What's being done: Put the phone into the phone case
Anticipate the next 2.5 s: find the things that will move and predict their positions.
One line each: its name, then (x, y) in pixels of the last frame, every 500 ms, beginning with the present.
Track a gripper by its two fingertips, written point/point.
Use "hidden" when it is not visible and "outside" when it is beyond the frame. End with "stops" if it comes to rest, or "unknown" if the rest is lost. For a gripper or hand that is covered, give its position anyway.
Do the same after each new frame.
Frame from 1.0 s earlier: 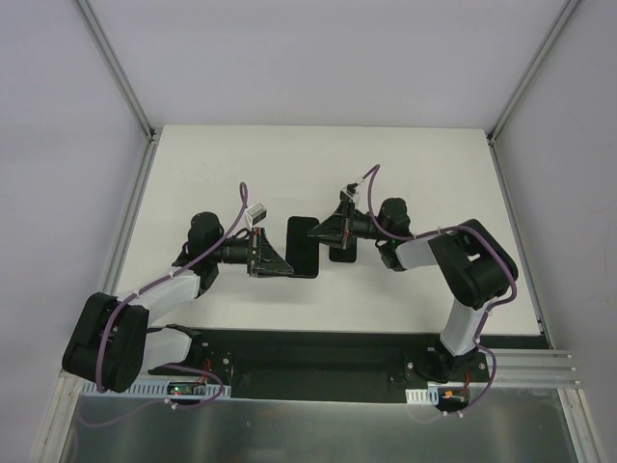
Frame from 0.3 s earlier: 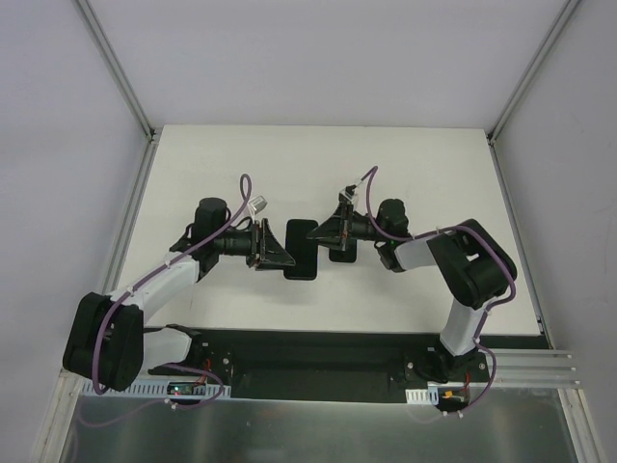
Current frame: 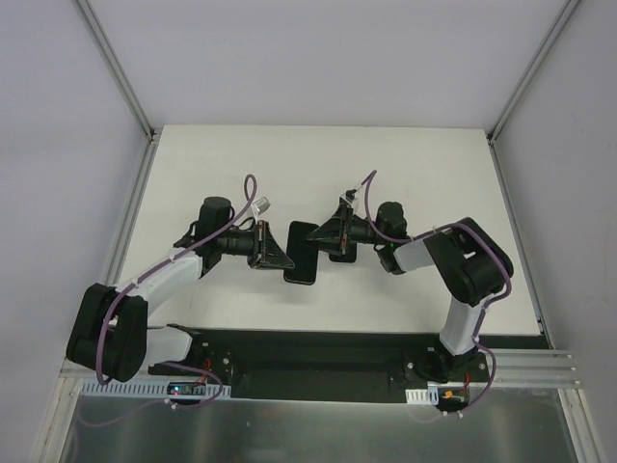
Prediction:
black phone in case: (302, 253) (303, 247) (298, 238) stops
robot's left gripper: (293, 263)/(294, 262) (292, 254)/(293, 253) (291, 240)/(292, 239) (286, 249)/(294, 245) (263, 228)/(287, 222) (246, 227)/(269, 234)
robot's right gripper: (307, 236)/(307, 243) (312, 230)/(316, 245) (331, 245)/(353, 250) (354, 253)/(382, 256) (387, 256)/(419, 258) (398, 258)/(429, 263)

